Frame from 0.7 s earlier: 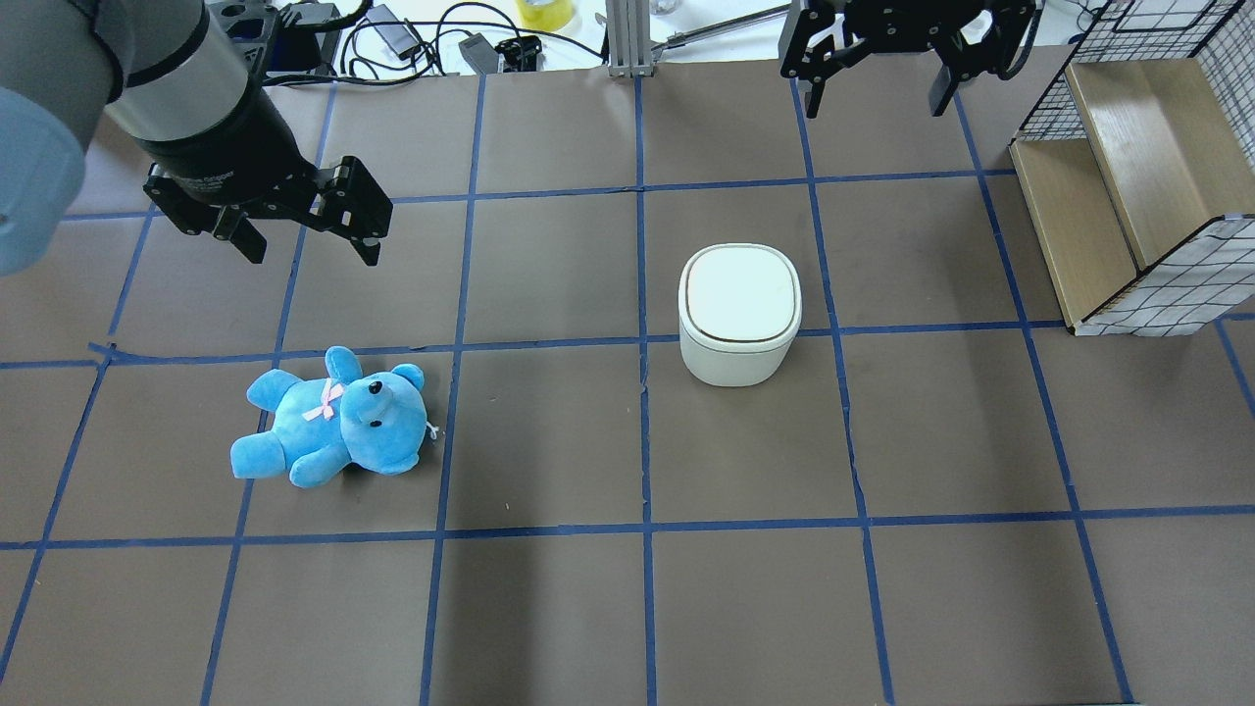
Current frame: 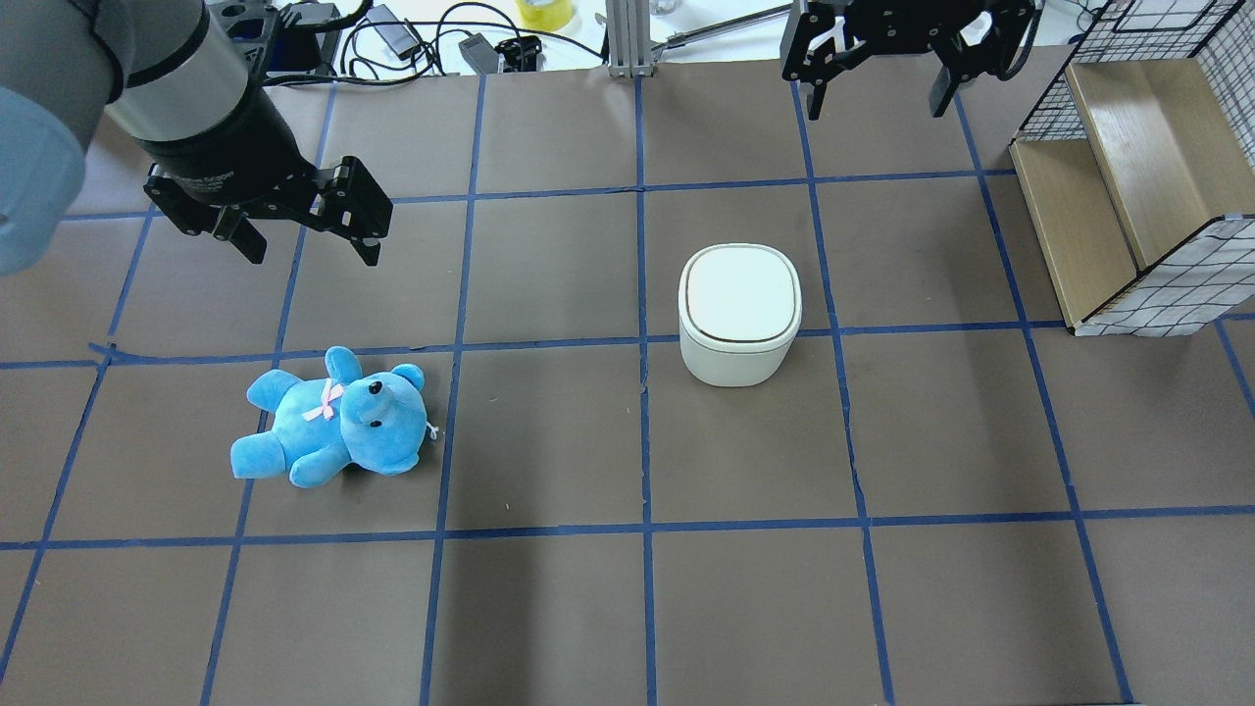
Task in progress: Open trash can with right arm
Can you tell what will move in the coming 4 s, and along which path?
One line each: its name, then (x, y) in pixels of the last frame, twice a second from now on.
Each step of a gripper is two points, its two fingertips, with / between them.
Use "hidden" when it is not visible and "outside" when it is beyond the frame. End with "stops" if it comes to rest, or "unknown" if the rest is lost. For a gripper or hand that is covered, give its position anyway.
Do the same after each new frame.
robot's right gripper: (818, 112)/(930, 110) (817, 126)/(892, 126) (769, 194)/(769, 194) (750, 259)/(750, 259) (750, 287)/(750, 287) (748, 295)/(748, 295) (747, 267)/(751, 268) (743, 168)/(799, 172) (767, 101)/(880, 106)

